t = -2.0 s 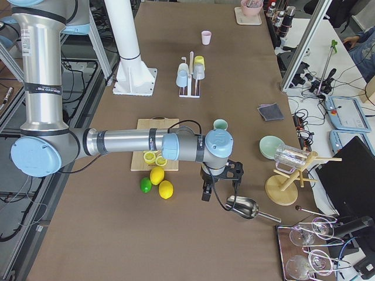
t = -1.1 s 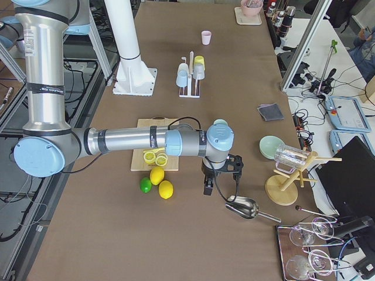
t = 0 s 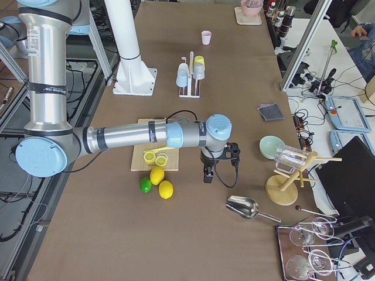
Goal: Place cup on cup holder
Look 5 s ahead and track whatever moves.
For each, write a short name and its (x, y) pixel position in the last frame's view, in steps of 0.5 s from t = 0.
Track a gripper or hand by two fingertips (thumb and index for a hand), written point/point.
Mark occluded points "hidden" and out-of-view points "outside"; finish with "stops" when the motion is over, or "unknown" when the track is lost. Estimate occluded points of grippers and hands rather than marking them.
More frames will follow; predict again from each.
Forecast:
bystander's hand: (355, 35)/(352, 36) (351, 45)/(347, 47) (350, 47)/(346, 49) (349, 48)/(345, 50) (348, 50)/(344, 51) (348, 51)/(344, 51) (348, 52)/(344, 52) (348, 53)/(344, 53) outside outside outside
robot's left gripper: outside/(202, 0) outside/(202, 0) outside/(202, 1) outside/(202, 1) outside/(202, 1) outside/(202, 1) outside/(202, 1) outside/(202, 3) (212, 1)/(210, 7) (217, 9)/(215, 15) (221, 17)/(218, 23)
robot's right gripper: (205, 162)/(206, 181) (209, 144)/(213, 160) (214, 125)/(221, 138) (212, 117)/(222, 127) (220, 112)/(231, 119) (226, 111)/(240, 116) (220, 113)/(235, 117) (218, 119)/(233, 122) (217, 121)/(232, 124) (215, 122)/(229, 125) (214, 126)/(229, 128)

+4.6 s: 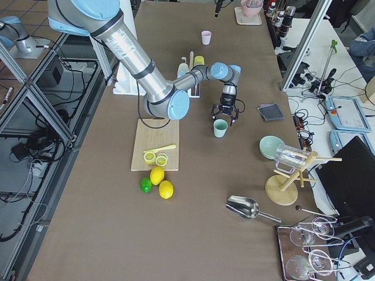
mint green cup: (220, 128) (220, 128) (220, 128) (220, 128) (220, 128) (220, 129) (220, 129) (222, 131) (226, 132) (230, 132) (232, 130)
bystander's hand: outside outside (373, 54)/(372, 56) (372, 53)/(371, 56) (371, 53)/(369, 55) (370, 53)/(367, 55) (368, 53)/(365, 54) stops
robot's left gripper: (218, 12)/(216, 18) (221, 19)/(219, 24) (222, 25)/(219, 31) (218, 32)/(214, 38) (214, 35)/(211, 41) (213, 37)/(209, 43) (211, 38)/(207, 44) (210, 38)/(205, 44) (209, 37)/(205, 43) (208, 37)/(204, 43) (207, 36)/(204, 40)
robot's right gripper: (214, 123)/(229, 126) (214, 126)/(229, 129) (213, 127)/(228, 129) (212, 128)/(227, 130) (212, 130)/(227, 131) (212, 132)/(226, 133) (211, 134)/(226, 135) (211, 136)/(226, 137) (215, 139)/(226, 140) (223, 139)/(235, 139) (224, 137)/(237, 137)

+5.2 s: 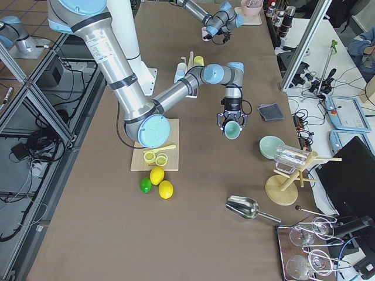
mint green cup: (232, 129) (228, 119) (225, 107) (225, 94) (225, 80) (222, 67) (217, 58) (212, 58) (207, 57) (204, 60) (202, 62)
pink cup: (207, 34) (210, 25) (213, 20) (212, 23) (212, 26) (206, 29) (193, 33) (188, 40) (183, 47) (182, 50) (182, 52)
bystander's hand: (367, 52)/(364, 53) (370, 42)/(368, 43) (373, 35)/(371, 36) outside outside outside outside outside outside outside outside
robot's left gripper: (207, 34)/(204, 38) (212, 25)/(208, 28) (217, 21)/(211, 23) (224, 20)/(218, 24) (225, 28)/(217, 31) (215, 32)/(206, 33) (200, 33)/(191, 33) (190, 40)/(181, 40) (188, 49)/(180, 50) (189, 49)/(180, 51) (189, 51)/(180, 53)
robot's right gripper: (224, 134)/(237, 134) (219, 123)/(233, 125) (217, 109)/(229, 112) (218, 95)/(230, 98) (219, 76)/(231, 80) (218, 63)/(229, 67) (213, 55)/(223, 61) (204, 52)/(213, 59) (202, 55)/(211, 61) (201, 60)/(209, 66) (199, 63)/(207, 68)

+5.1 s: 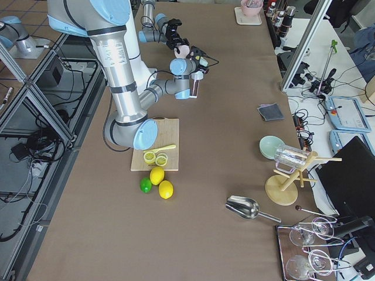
mint green cup: (202, 63) (201, 64) (199, 66) (196, 74) (196, 80) (197, 80) (197, 80) (197, 80) (197, 80) hidden hidden
pink cup: (182, 52) (182, 53) (182, 54) (183, 59) (183, 61) (183, 61) hidden hidden hidden hidden (183, 61)
robot's left gripper: (189, 52)/(180, 53) (189, 54)/(181, 56) (190, 54)/(182, 56) (190, 55)/(182, 57) (192, 49)/(180, 52) (197, 43)/(185, 46) (210, 43)/(198, 47) (224, 37)/(214, 41) (225, 31)/(217, 36) (222, 23)/(216, 30) (218, 17)/(214, 25)
robot's right gripper: (199, 63)/(207, 68) (198, 63)/(206, 69) (196, 64)/(204, 69) (195, 63)/(203, 69) (192, 63)/(204, 70) (192, 63)/(204, 70) (192, 63)/(203, 70) (194, 59)/(205, 67) (202, 60)/(214, 68) (205, 82)/(217, 91) (208, 114)/(216, 126)

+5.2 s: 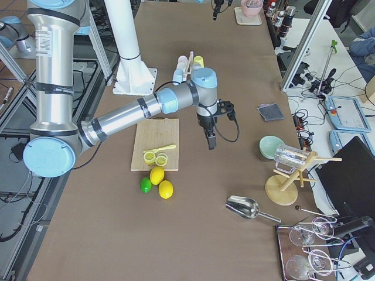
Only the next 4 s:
robot's left gripper: (218, 15)/(214, 21) (212, 7)/(210, 13) (207, 2)/(206, 6) outside/(206, 2) stops
robot's right gripper: (207, 131)/(212, 145) (198, 180)/(196, 199) (192, 197)/(187, 218) (211, 192)/(205, 212) (212, 191)/(206, 212) (211, 192)/(206, 212) (210, 192)/(204, 213) (211, 192)/(205, 212) (212, 190)/(207, 211)

